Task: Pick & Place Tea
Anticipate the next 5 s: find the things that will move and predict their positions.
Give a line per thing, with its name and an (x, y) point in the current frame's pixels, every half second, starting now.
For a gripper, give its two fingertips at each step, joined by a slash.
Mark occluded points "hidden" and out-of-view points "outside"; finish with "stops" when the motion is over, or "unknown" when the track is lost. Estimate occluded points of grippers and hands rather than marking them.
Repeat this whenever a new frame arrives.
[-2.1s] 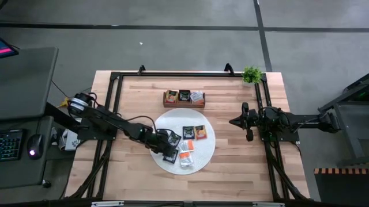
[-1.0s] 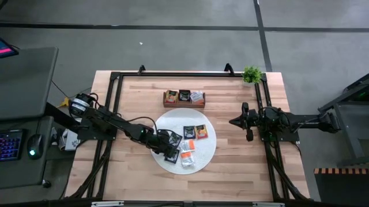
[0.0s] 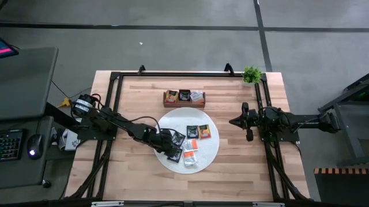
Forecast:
black tea packet: (175, 155) (176, 154) (177, 154) (166, 147) (171, 139) (176, 130) (180, 114) (184, 102) (187, 96) stops
black tea packet: (178, 139) (179, 139) (182, 139) (175, 133) stops
silver and orange tea packet: (190, 158) (191, 158) (193, 158) (180, 156) (178, 155) stops
silver and orange tea packet: (190, 145) (191, 145) (194, 145) (185, 143) stops
robot's left gripper: (166, 151)/(170, 153) (167, 149)/(169, 151) (169, 150)/(169, 150) (163, 141)/(163, 141) (166, 134)/(166, 134) (171, 119)/(171, 119) (177, 107)/(177, 107) (181, 98)/(181, 98) (182, 94)/(182, 94) (183, 95)/(183, 95) (184, 96)/(184, 96)

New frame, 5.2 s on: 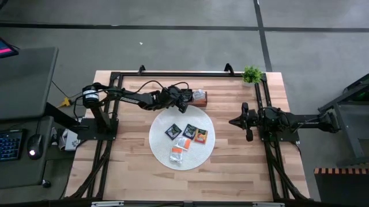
robot's left gripper: (183, 96)/(184, 97) (181, 94)/(186, 98) (177, 92)/(182, 97) (169, 108)/(174, 115) (165, 133)/(166, 142) (168, 145)/(169, 155) (172, 153)/(171, 163) (175, 155)/(174, 165) stops

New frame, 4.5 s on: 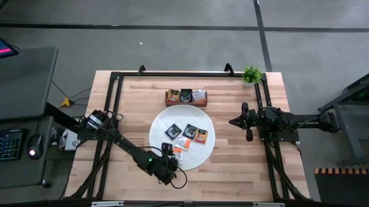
silver and orange tea packet: (176, 155) (177, 153) (177, 152) (177, 152) (177, 151) (173, 151) (176, 160) (184, 140) (192, 114) (199, 97) (202, 94)
robot's left gripper: (175, 155)/(174, 164) (175, 153)/(174, 162) (175, 150)/(174, 159) (176, 150)/(175, 159) (176, 155)/(176, 158) (173, 156)/(173, 156) (174, 162)/(174, 162) (184, 154)/(184, 154) (197, 118)/(197, 118) (198, 104)/(198, 104) (204, 94)/(204, 94)

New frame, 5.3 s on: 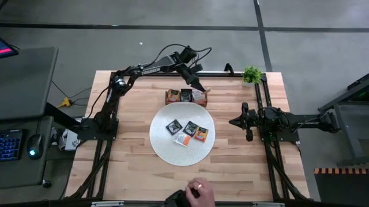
robot's left gripper: (205, 91)/(205, 91) (201, 91)/(201, 91) (199, 92)/(199, 92) (199, 93)/(199, 93) (199, 95)/(199, 95) (192, 92)/(192, 92) (195, 104)/(195, 104) (198, 101)/(198, 101) (198, 101)/(198, 101) (198, 101)/(198, 101) (198, 98)/(198, 98)
robot's right gripper: (229, 123)/(229, 122) (229, 123)/(229, 122) (229, 123)/(229, 122) (229, 123)/(229, 122) (229, 123)/(229, 122) (229, 123)/(229, 122) (229, 123)/(229, 122) (229, 115)/(229, 115) (234, 100)/(234, 100) (226, 103)/(226, 102) (211, 93)/(213, 92)

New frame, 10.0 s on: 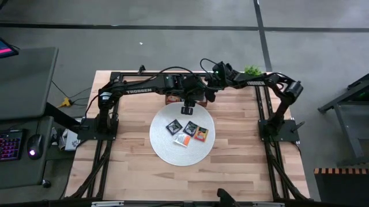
robot's left gripper: (197, 94)/(196, 101) (197, 94)/(196, 101) (197, 94)/(196, 101) (197, 94)/(196, 101) (197, 94)/(196, 101) (195, 92)/(194, 99) (195, 92)/(194, 99) (195, 92)/(194, 98) (195, 92)/(194, 98) (188, 89)/(187, 95) (184, 90)/(184, 96)
robot's right gripper: (200, 91)/(200, 91) (201, 91)/(201, 91) (200, 90)/(200, 90) (201, 91)/(202, 87) (199, 86)/(200, 83) (197, 95)/(197, 95) (202, 98)/(202, 98) (201, 96)/(201, 96) (200, 96)/(200, 96) (205, 101)/(205, 101) (210, 114)/(210, 114)

